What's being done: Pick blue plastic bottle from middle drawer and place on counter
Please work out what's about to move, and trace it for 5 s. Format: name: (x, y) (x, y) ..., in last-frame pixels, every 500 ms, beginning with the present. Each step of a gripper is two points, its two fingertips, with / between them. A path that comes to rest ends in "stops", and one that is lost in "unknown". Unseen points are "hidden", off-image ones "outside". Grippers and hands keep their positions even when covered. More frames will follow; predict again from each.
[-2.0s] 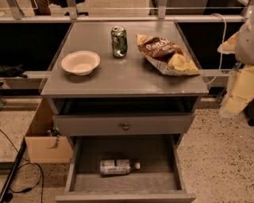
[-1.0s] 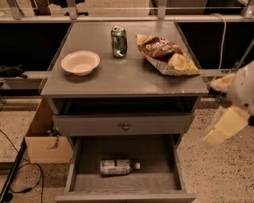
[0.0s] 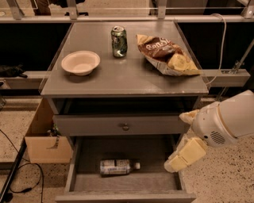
robot gripper: (167, 168)/(180, 116) (141, 174)/(158, 130) (130, 176)/(149, 138) (127, 176)/(147, 142) (122, 182)/(141, 149) (116, 185)/(134, 155) (112, 180)/(129, 153) (110, 175)/(124, 153) (112, 169)/(119, 159) stops

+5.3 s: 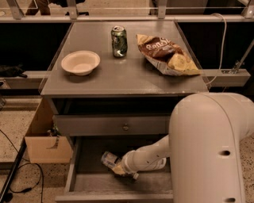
blue plastic bottle: (119, 165) (125, 171) (136, 172) (145, 151) (148, 145) (161, 143) (168, 132) (172, 117) (175, 103) (171, 87) (163, 77)
robot gripper: (114, 170)/(120, 160) (120, 177)/(128, 163) (129, 178)/(139, 161) (138, 159)/(148, 141) (141, 153)/(151, 135) (152, 151)/(162, 129) (157, 142)/(169, 117) (160, 128)/(172, 102) (164, 115)/(175, 88) (163, 99)/(172, 73) (157, 88)/(164, 64)

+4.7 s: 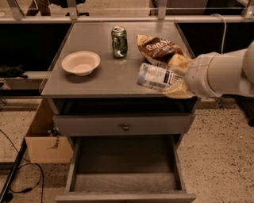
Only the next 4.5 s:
blue plastic bottle: (170, 82) (157, 77) (151, 74) (149, 67) (146, 58) (141, 69) (138, 75) stops
robot gripper: (162, 94)/(171, 69) (151, 88)/(158, 65) (145, 83)/(149, 61) (143, 76)/(147, 54) (141, 67)/(144, 45) (136, 78)/(139, 57) (133, 83)/(136, 62) stops

